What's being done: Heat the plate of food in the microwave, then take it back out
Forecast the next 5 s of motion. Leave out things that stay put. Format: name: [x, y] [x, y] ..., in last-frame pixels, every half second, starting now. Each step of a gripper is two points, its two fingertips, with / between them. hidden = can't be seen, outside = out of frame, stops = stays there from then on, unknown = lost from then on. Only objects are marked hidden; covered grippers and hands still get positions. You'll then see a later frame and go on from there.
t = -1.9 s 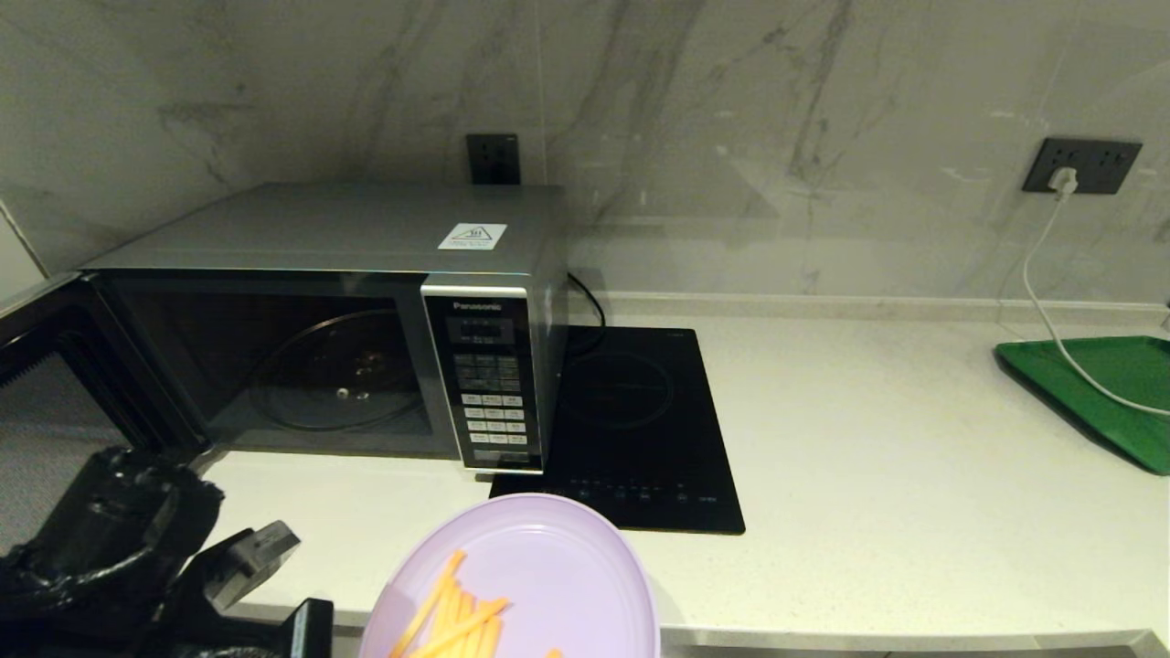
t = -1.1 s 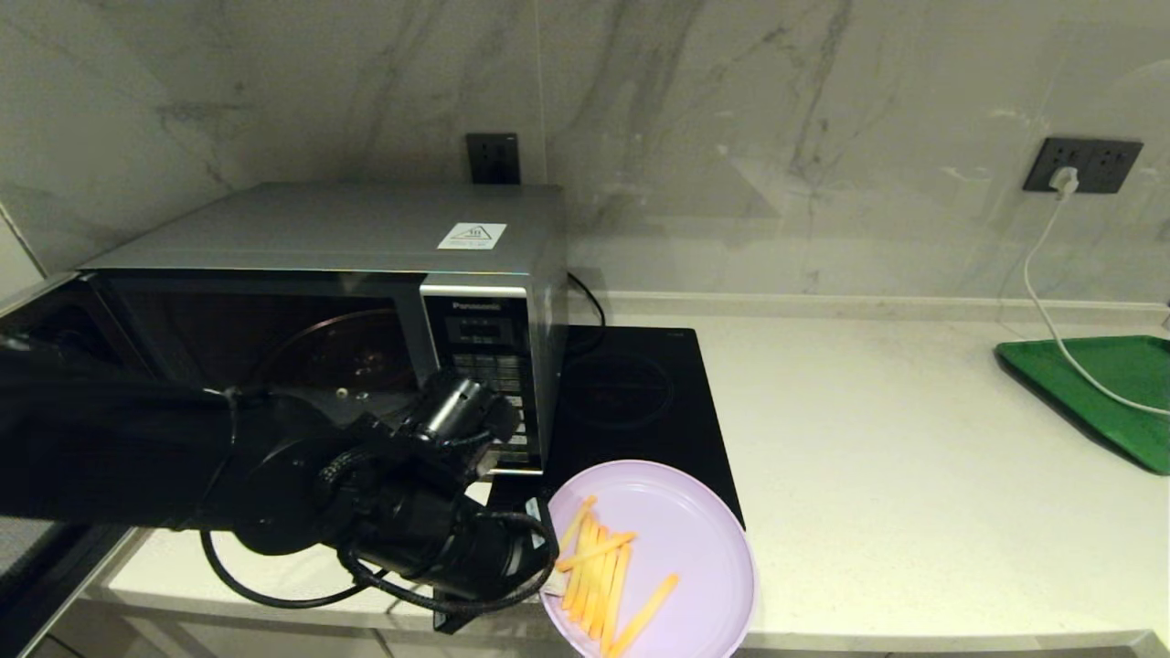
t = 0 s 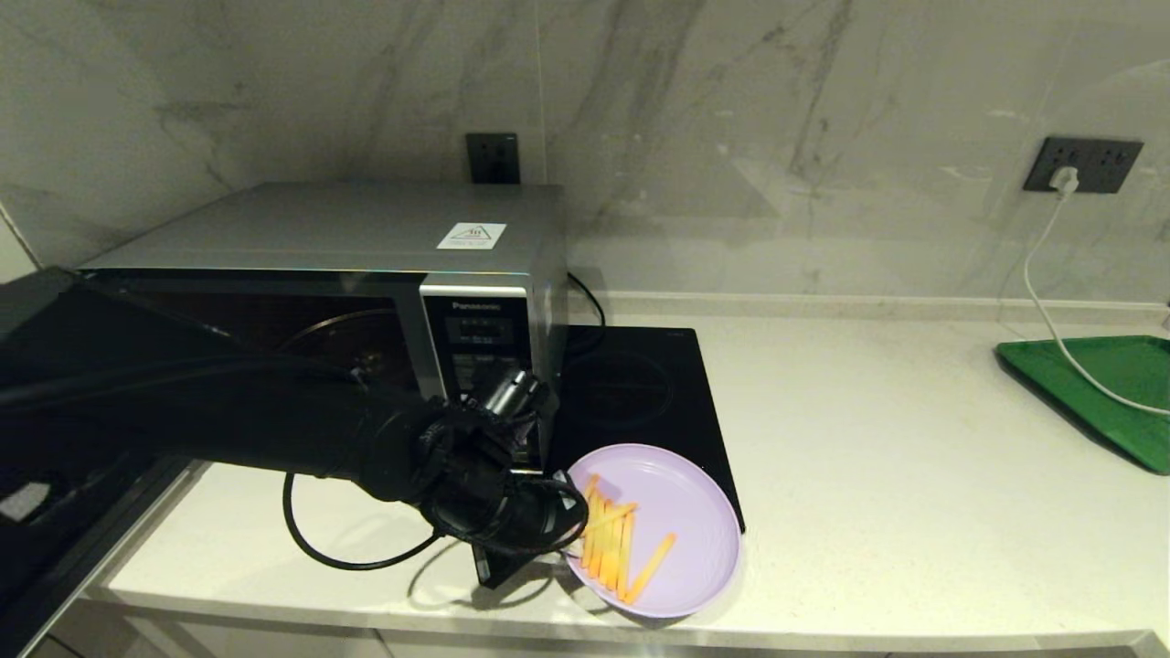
silver and black microwave door: [44, 451] [44, 451] [44, 451] [44, 451] [44, 451] [44, 451] [44, 451] [44, 451] [44, 451] [46, 455] [57, 472]
robot's left gripper: [575, 550]/[581, 546] [575, 547]/[580, 543] [567, 540]/[569, 538] [558, 546]/[575, 534] [544, 523]/[597, 483] [483, 503]/[530, 463] [146, 420]/[148, 418] outside outside outside outside

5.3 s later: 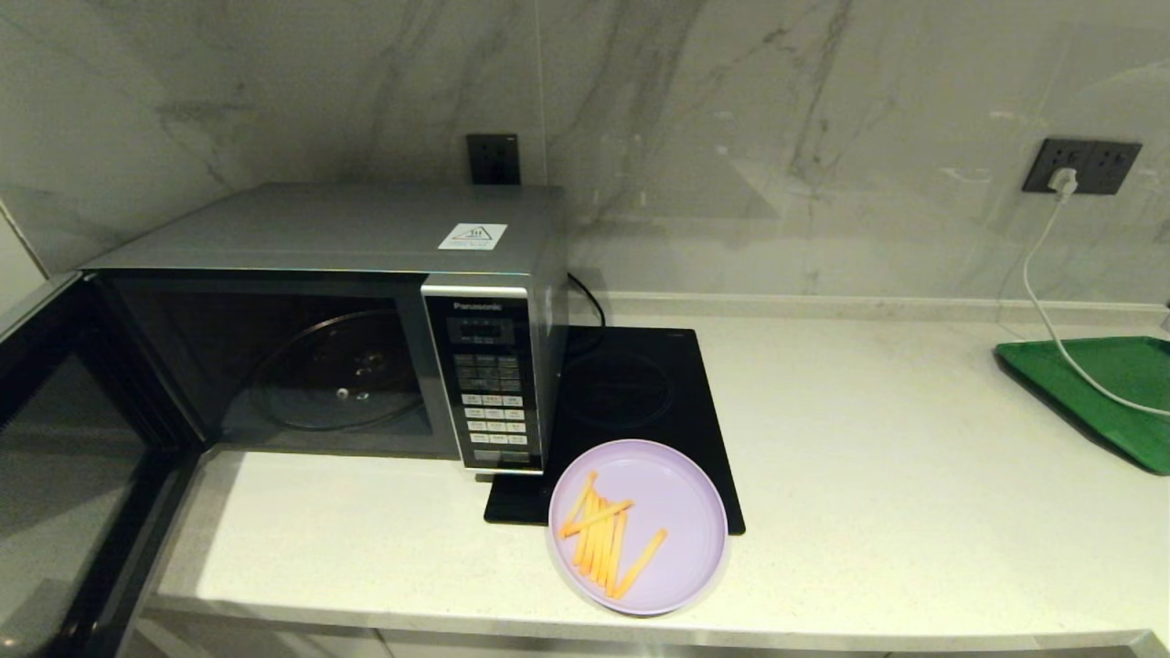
silver and black microwave door: [66, 484] [151, 487] [227, 429] [265, 396] [265, 393] [267, 388] [269, 386] stops
robot's left gripper: outside [62, 493]/[66, 491] [271, 381]/[274, 380] [320, 352]/[322, 351] [342, 327]/[344, 326] [381, 313]/[383, 312] [392, 314]/[394, 313] [406, 310]/[408, 309] [410, 312]/[412, 311] [422, 327]/[424, 326] [401, 328]/[403, 328]

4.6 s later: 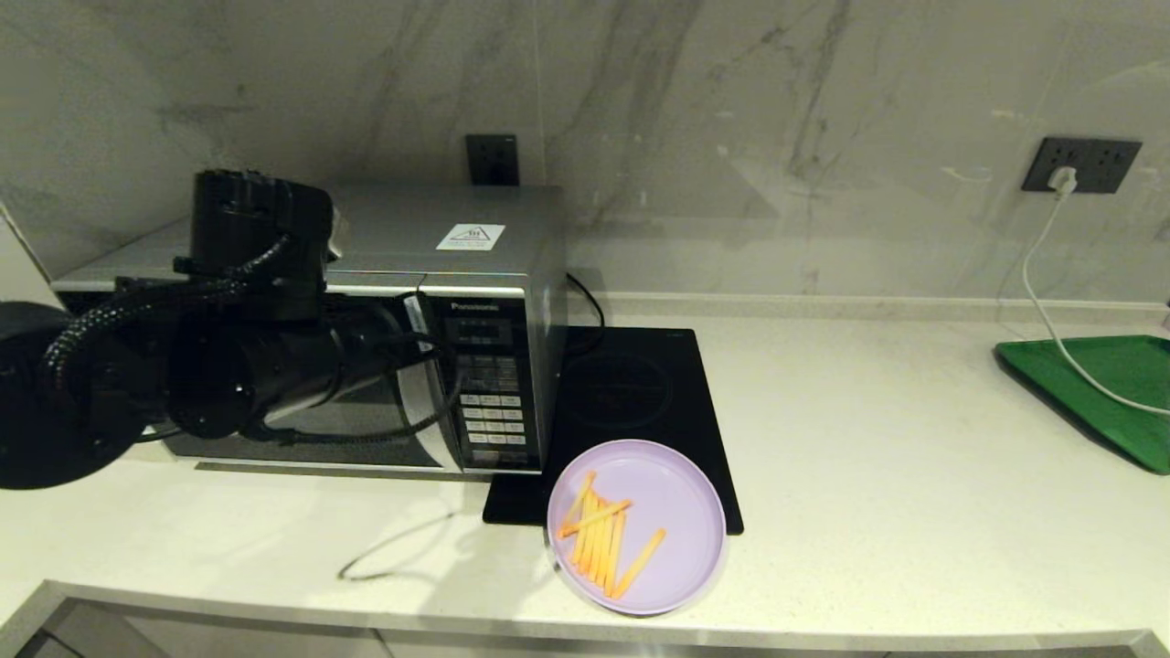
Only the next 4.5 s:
robot's left gripper: [421, 323]/[424, 322] [385, 334]/[387, 334] [157, 392]/[160, 392] outside outside outside outside stops

